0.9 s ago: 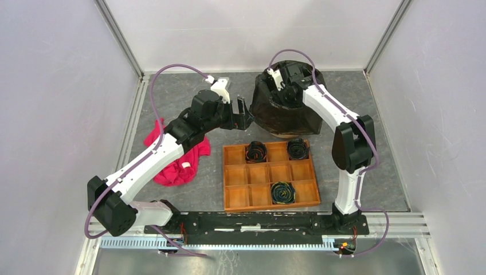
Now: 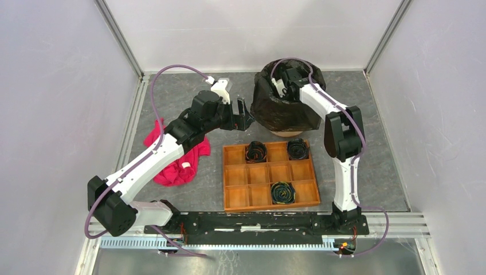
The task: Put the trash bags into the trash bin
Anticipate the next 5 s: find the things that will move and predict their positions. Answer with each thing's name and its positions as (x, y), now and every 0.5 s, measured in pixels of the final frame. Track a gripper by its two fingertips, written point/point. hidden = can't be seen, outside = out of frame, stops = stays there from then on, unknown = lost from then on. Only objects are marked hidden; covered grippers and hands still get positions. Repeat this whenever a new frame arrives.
trash bin lined with black bag: (289, 96) (289, 95) (289, 94) (289, 94) (289, 94) (289, 94) (293, 92) (322, 80) (335, 75) (338, 76) (353, 82)
robot's left gripper: (234, 117)/(253, 119) (234, 117)/(253, 119) (234, 117)/(253, 119) (235, 118)/(253, 121) (221, 114)/(241, 114) (168, 107)/(188, 99) (173, 107)/(193, 99) (177, 106)/(197, 98) stops
robot's right gripper: (292, 117)/(293, 117) (291, 123)/(292, 122) (289, 120)/(292, 118) (285, 100)/(297, 94) (273, 90)/(293, 77) (231, 116)/(247, 101) (239, 128)/(253, 115) (278, 120)/(295, 112) (270, 110)/(288, 102) (272, 79)/(291, 76) (305, 100)/(322, 94)

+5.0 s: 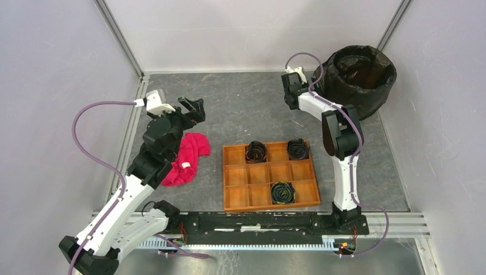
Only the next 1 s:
robot's left gripper: (180, 106)/(200, 99) (185, 104)/(205, 96) (167, 69)/(189, 62)
robot's right gripper: (307, 101)/(324, 95) (287, 98)/(309, 89) (336, 89)/(369, 79)

